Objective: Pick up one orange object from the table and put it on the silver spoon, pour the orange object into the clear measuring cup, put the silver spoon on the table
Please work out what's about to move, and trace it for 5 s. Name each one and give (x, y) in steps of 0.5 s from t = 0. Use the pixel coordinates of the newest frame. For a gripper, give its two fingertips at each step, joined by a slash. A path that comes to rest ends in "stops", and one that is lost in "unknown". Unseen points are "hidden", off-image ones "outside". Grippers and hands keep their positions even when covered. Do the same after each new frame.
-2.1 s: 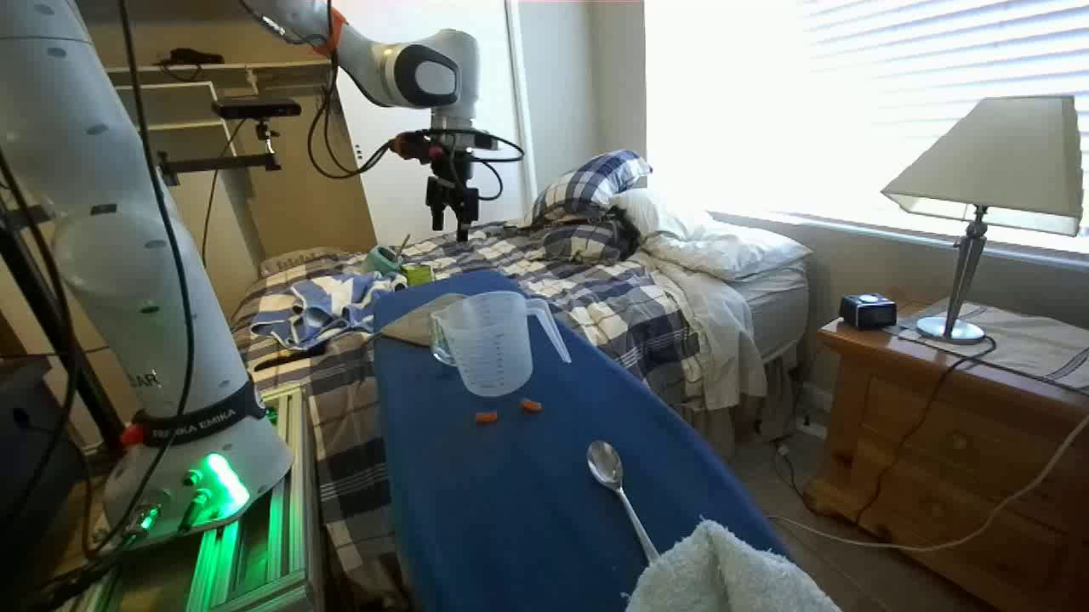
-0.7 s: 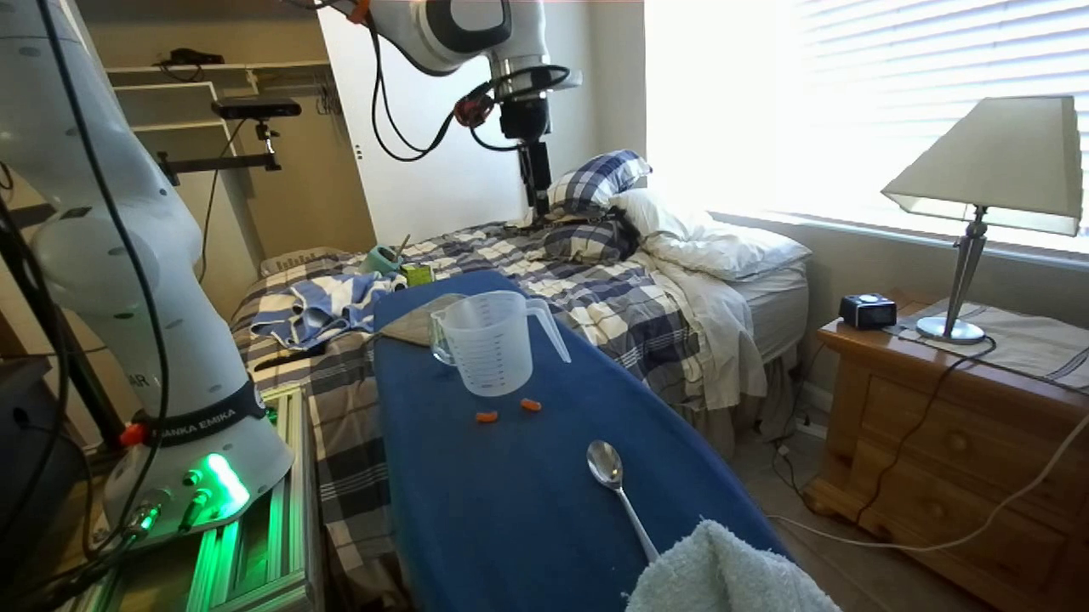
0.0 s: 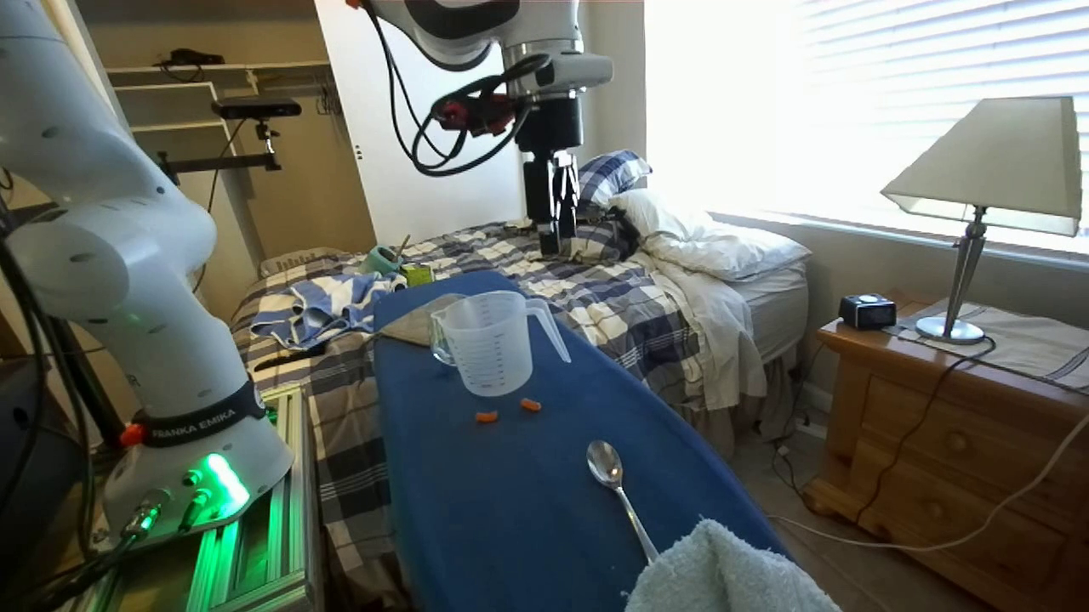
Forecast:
gripper: (551, 252)/(567, 238) (551, 258)/(569, 244) (516, 318)/(554, 298) (477, 375)/(527, 348) (472, 411)/(519, 381) (483, 421)/(523, 386) (498, 420)/(535, 385) (506, 426)/(536, 397) (513, 424)/(534, 405) (521, 420)/(533, 408) (527, 416)/(531, 412)

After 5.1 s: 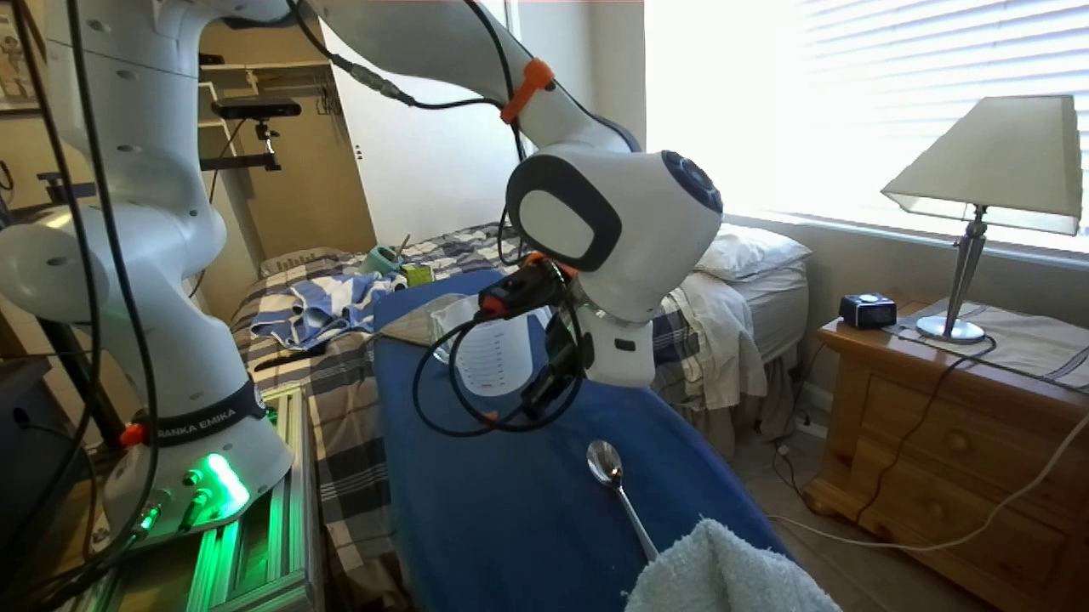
gripper: (528, 416)/(531, 413) (528, 416)/(530, 414) (538, 398)/(540, 396) (572, 375)/(573, 374) (590, 380)/(592, 378) (594, 431)/(595, 429) (599, 468)/(601, 466) (609, 468)/(611, 466) (615, 463)/(618, 458) (613, 462)/(623, 449) (612, 459)/(631, 432)

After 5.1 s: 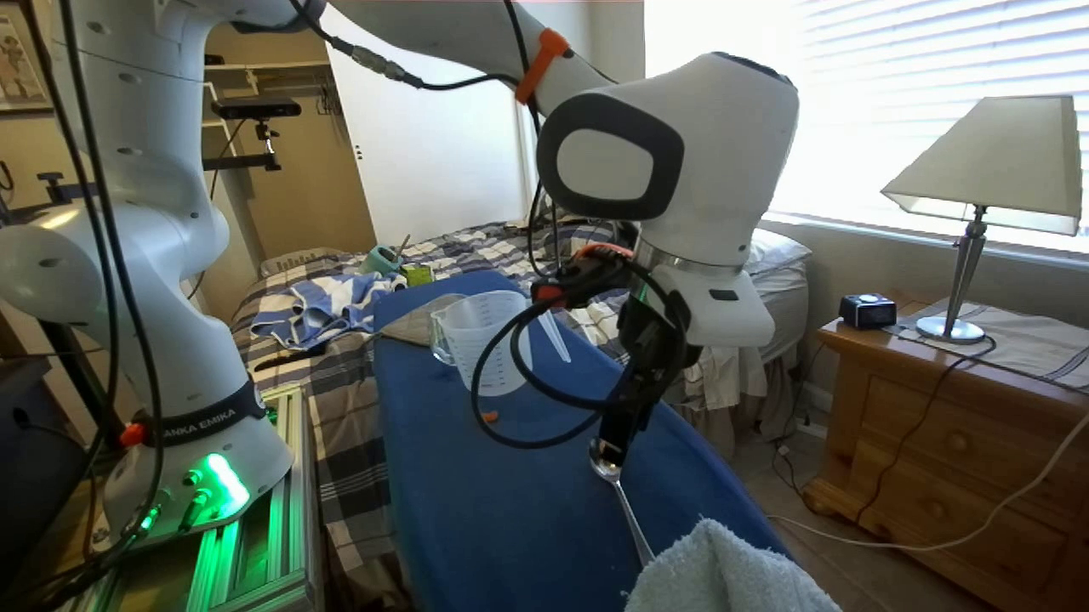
gripper: (611, 460)/(632, 430) (593, 467)/(624, 427) (597, 465)/(630, 421) (605, 465)/(636, 421) (611, 472)/(641, 427) (617, 467)/(644, 422) (620, 455)/(638, 410) (615, 461)/(629, 415) (616, 447)/(627, 402) (622, 434)/(635, 390) (621, 433)/(644, 390)

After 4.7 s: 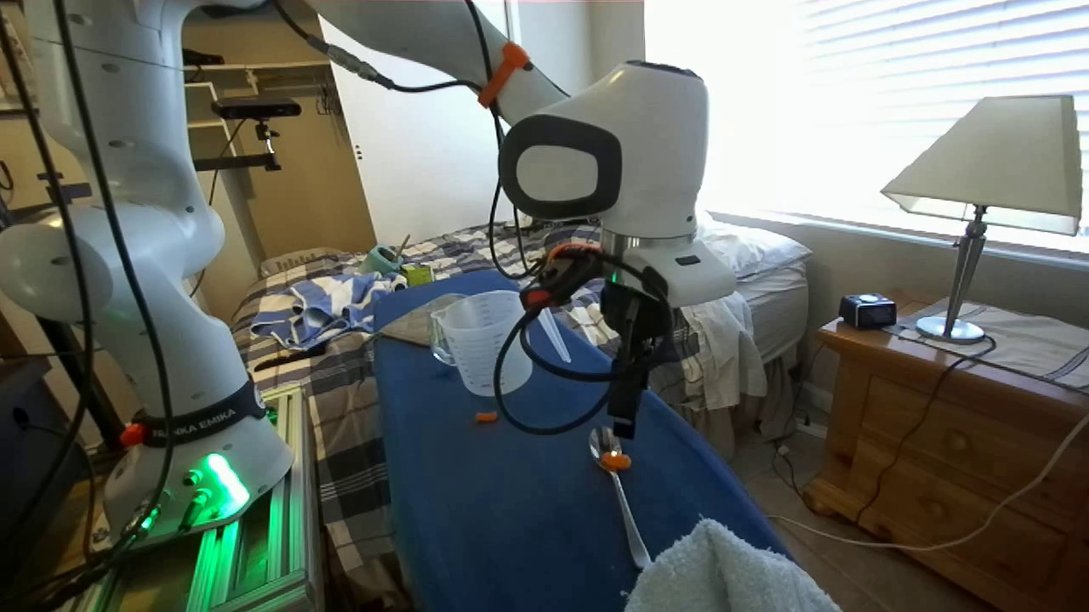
gripper: (622, 434)/(636, 390) (622, 431)/(652, 387) (592, 448)/(650, 407) (565, 472)/(633, 431) (569, 483)/(631, 441) (594, 479)/(651, 436) (600, 489)/(651, 450) (600, 502)/(644, 470) (619, 495)/(633, 485) (624, 492)/(628, 488) (625, 487)/(630, 483)

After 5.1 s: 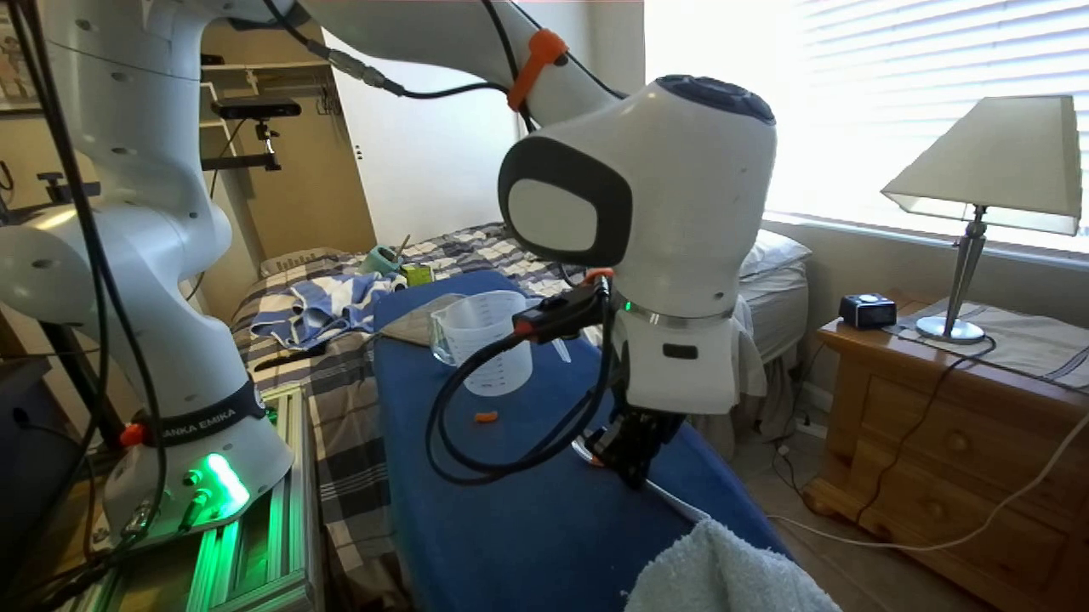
small orange piece: (599, 457) (600, 419) (594, 372) (571, 329) (543, 296) (509, 275) (497, 269) (497, 264) (495, 261) (495, 258) (490, 238)
silver spoon: (635, 476) (629, 432) (623, 382) (597, 334) (566, 297) (532, 276) (519, 267) (520, 261) (519, 257) (518, 253) (514, 236)
gripper: (626, 481)/(631, 478) (624, 440)/(628, 437) (616, 392)/(619, 390) (601, 339)/(604, 338) (569, 300)/(572, 298) (536, 278)/(538, 276) (528, 271)/(529, 269) (527, 269)/(528, 266) (520, 264)/(521, 261) (525, 258)/(525, 255) (516, 242)/(516, 238)

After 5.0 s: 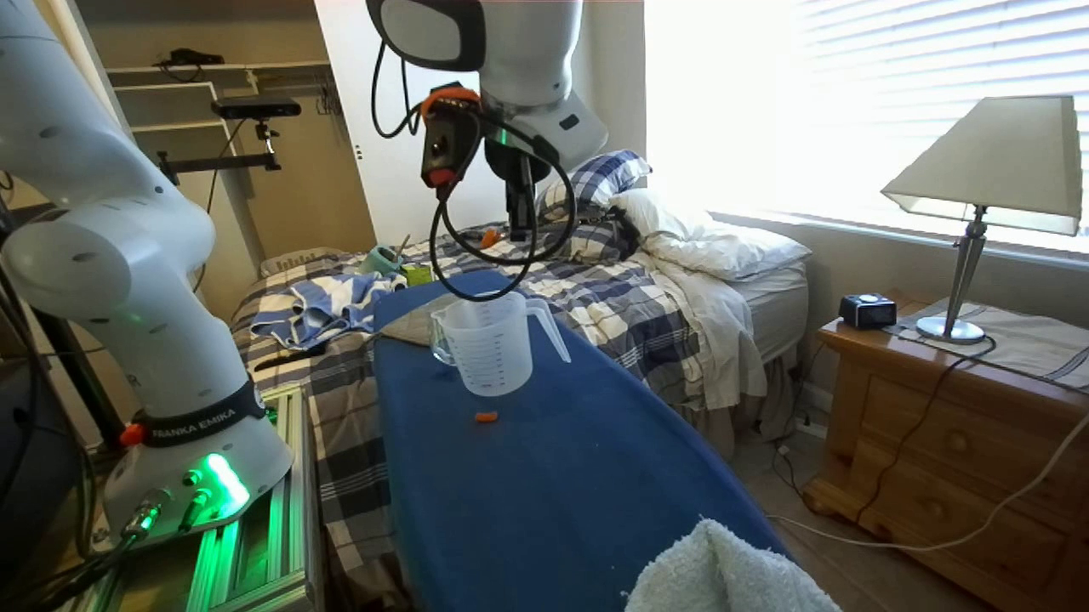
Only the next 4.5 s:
small orange piece: (490, 238) (490, 237) (490, 274) (499, 376) stops
silver spoon: (514, 236) (514, 231) (513, 227) (520, 227) (539, 226) (590, 257) (590, 340) (570, 438) (564, 470) (572, 474)
gripper: (516, 242)/(516, 238) (517, 239)/(517, 236) (517, 228)/(517, 224) (520, 233)/(520, 229) (547, 232)/(548, 228) (589, 262)/(590, 259) (591, 346)/(595, 343) (564, 442)/(569, 440) (555, 475)/(564, 471) (556, 442)/(594, 422)

